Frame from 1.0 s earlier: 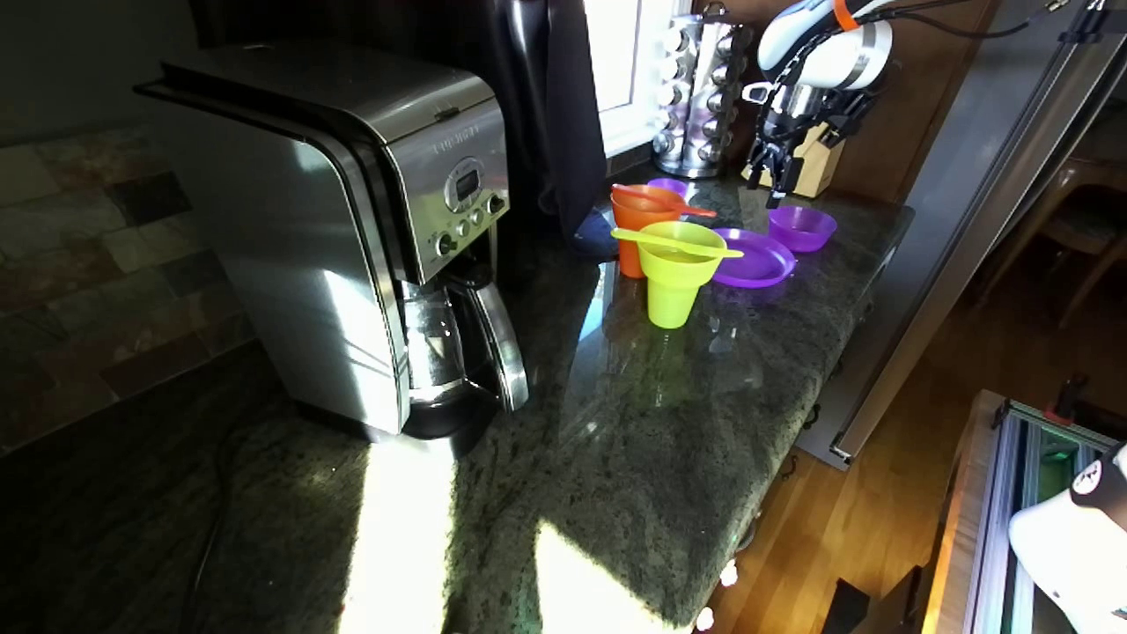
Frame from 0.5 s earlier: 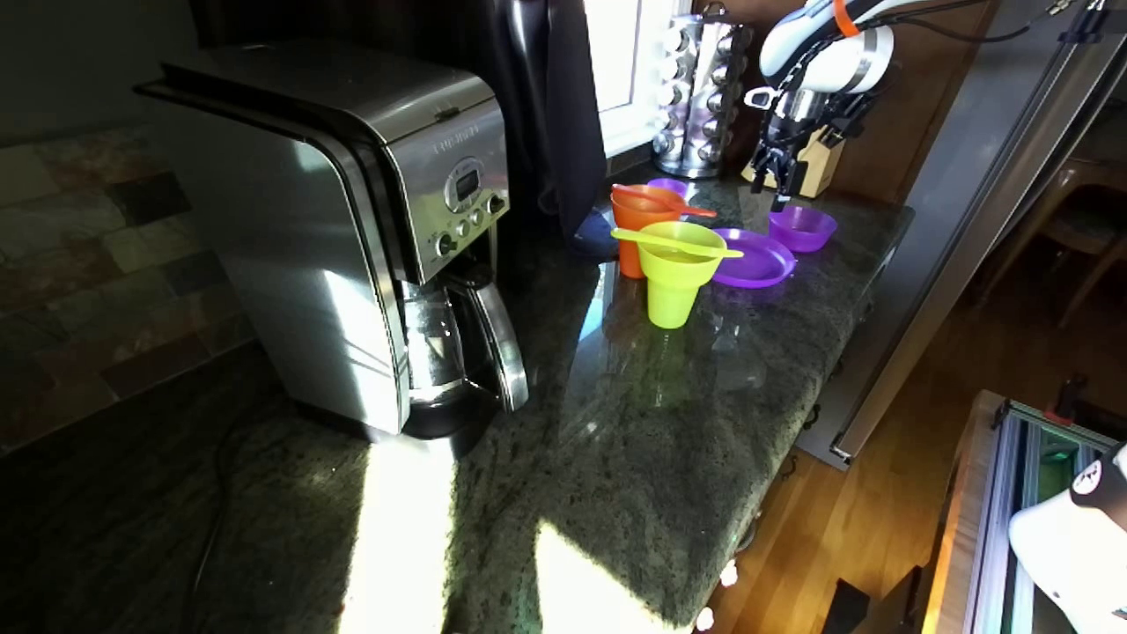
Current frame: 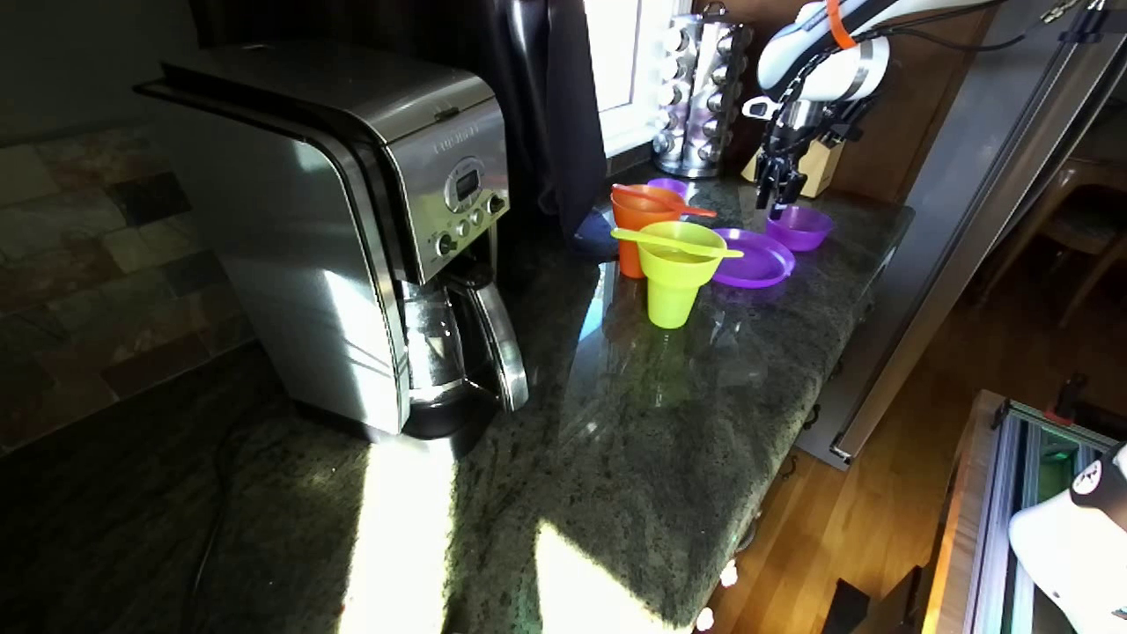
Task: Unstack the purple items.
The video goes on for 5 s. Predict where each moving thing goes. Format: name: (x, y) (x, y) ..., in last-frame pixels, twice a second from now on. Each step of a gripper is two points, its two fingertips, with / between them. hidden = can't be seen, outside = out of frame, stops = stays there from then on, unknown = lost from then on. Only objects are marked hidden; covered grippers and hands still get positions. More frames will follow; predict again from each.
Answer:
purple plastic bowl: (798, 227) (786, 222) (776, 218) (769, 216) (757, 214) stops
gripper: (762, 208)/(775, 219) (768, 213)/(769, 215) (768, 205)/(769, 206) (766, 204)/(767, 205) (760, 201)/(760, 202) (756, 201)/(754, 206) (759, 189)/(751, 202) (760, 164)/(751, 179) (763, 147)/(750, 160) (764, 142)/(752, 154) (778, 138)/(765, 149)

